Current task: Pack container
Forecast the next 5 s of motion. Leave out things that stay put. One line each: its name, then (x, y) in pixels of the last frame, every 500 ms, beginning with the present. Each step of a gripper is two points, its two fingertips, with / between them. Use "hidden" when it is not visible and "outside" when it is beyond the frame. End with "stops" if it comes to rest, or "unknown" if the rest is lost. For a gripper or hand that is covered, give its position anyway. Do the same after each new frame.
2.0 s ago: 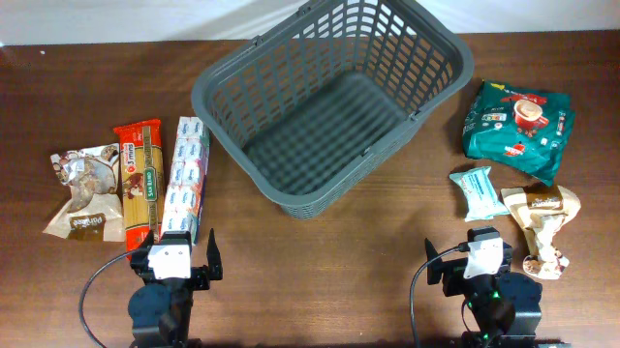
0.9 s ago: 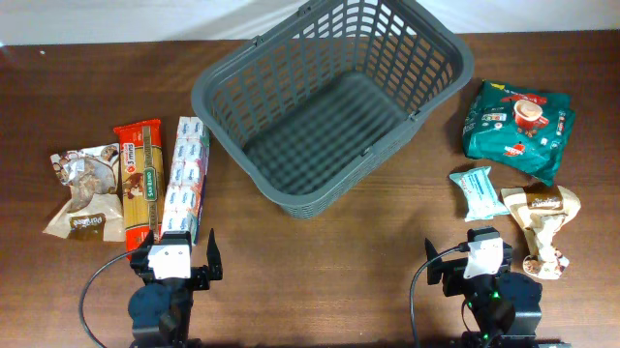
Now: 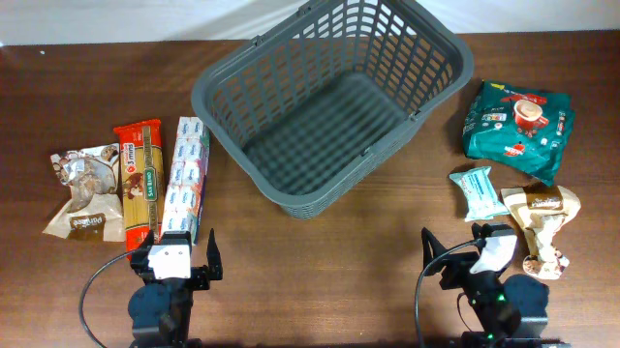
grey plastic basket: (331, 104) (331, 104) (331, 104) (331, 104) (331, 104) (331, 104) (329, 104) (322, 102) (319, 92) (320, 87) (322, 85)
robot's right gripper: (425, 230)/(470, 225) (452, 184)/(508, 182) (474, 61)/(539, 57) (434, 47)/(483, 34) (436, 42)/(485, 26) (430, 52)/(472, 39) (424, 59)/(447, 52) (434, 63)/(443, 61) (433, 69)/(441, 70) (436, 79)/(443, 81) (437, 89)/(444, 91)

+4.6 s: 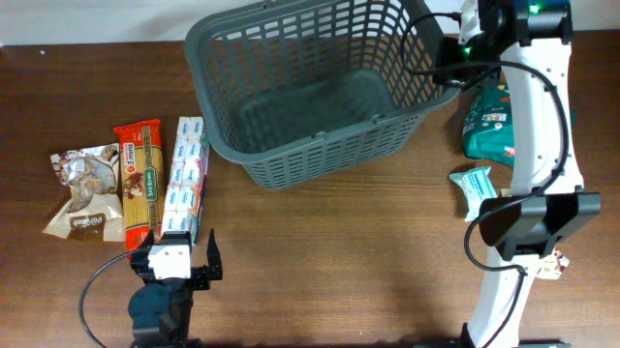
robot's right gripper: (436, 82)/(443, 83) (436, 90)/(443, 92) (435, 94)/(442, 97) (431, 93)/(437, 97) (430, 93)/(437, 97) (430, 81)/(465, 94) (480, 34)/(532, 37) (573, 68)/outside (528, 118)/(566, 141) (516, 138)/(530, 148) (523, 138)/(524, 138)

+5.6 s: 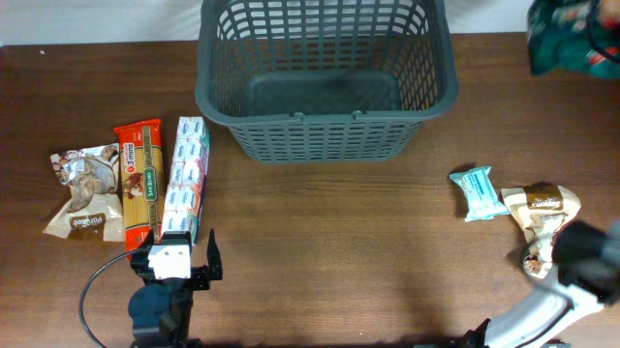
green coffee bag: (578, 34) (459, 24) (363, 22) (356, 51) (348, 79) (347, 97) stops
beige and brown pouch: (542, 226) (542, 226) (542, 226) (542, 226) (542, 226) (542, 226) (542, 226) (542, 226) (542, 227) (519, 197) (461, 119)
robot's right gripper: outside outside (380, 7)/(380, 7) (354, 53)/(354, 53) (361, 71)/(366, 70) (353, 31)/(388, 23) (569, 5)/outside (559, 184)/(594, 200) (533, 225)/(565, 241) (543, 228)/(543, 228) (598, 93)/(598, 93)

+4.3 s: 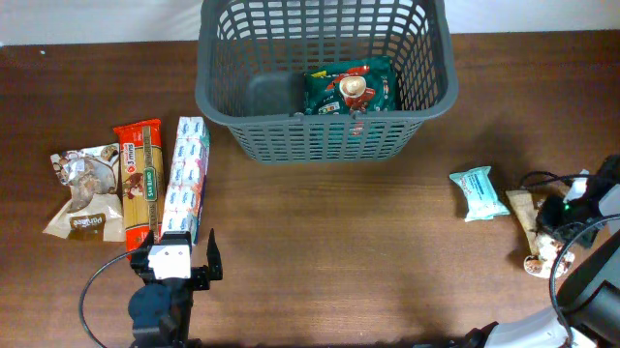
beige and brown pouch: (542, 228) (484, 150) (425, 73) (344, 43) (302, 41) (297, 57) (281, 89) (274, 118) stops
robot's right gripper: (543, 231)/(544, 232) (576, 160)/(576, 160) (494, 37)/(494, 37) (328, 45)/(328, 44) (310, 34)/(310, 34) (300, 64)/(300, 63) (275, 98)/(291, 81) (363, 30)/(392, 13) (556, 48)/(590, 61) (465, 169)/(489, 179) (474, 193)/(501, 198)

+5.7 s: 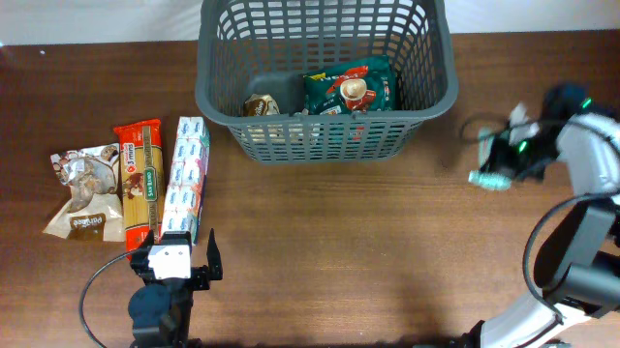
small teal packet: (491, 159) (457, 50) (349, 20) (277, 28) (277, 51) (280, 80) (278, 85) stops
robot's left gripper: (159, 234)/(210, 232) (159, 234)/(210, 232) (159, 234)/(210, 232) (159, 234)/(210, 232) (159, 234)/(210, 232) (159, 234)/(210, 232) (159, 234)/(210, 232) (159, 234)/(210, 232) (163, 234)/(214, 233) (140, 211)/(195, 200) (153, 183)/(201, 179)
robot's right gripper: (484, 168)/(486, 169) (483, 20)/(485, 20) (318, 13)/(319, 11) (282, 39)/(283, 38) (280, 50)/(281, 49) (272, 64)/(298, 45) outside (587, 41)/outside (572, 63)/(610, 100) stops

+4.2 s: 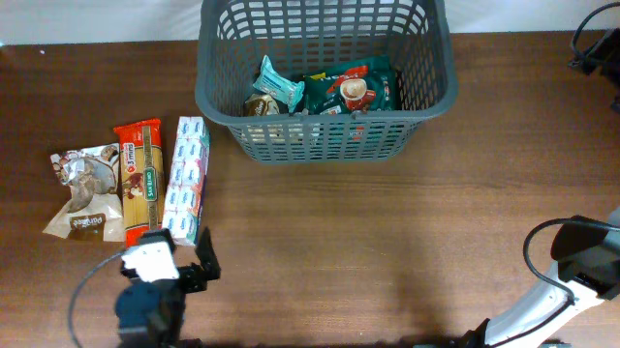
long tissue multipack: (186, 181) (186, 181) (186, 181) (184, 178) (176, 168) hidden (331, 17) (334, 34) (331, 62) stops
robot's left gripper: (153, 239)/(203, 229) (145, 181)/(198, 172) (160, 188)/(203, 187) (189, 200)/(195, 200) (158, 157)/(165, 157) (90, 19)/(101, 24) (277, 11)/(279, 22) (311, 35)/(312, 44) (303, 22)/(313, 68) outside/(228, 27) (81, 106)/(145, 111)

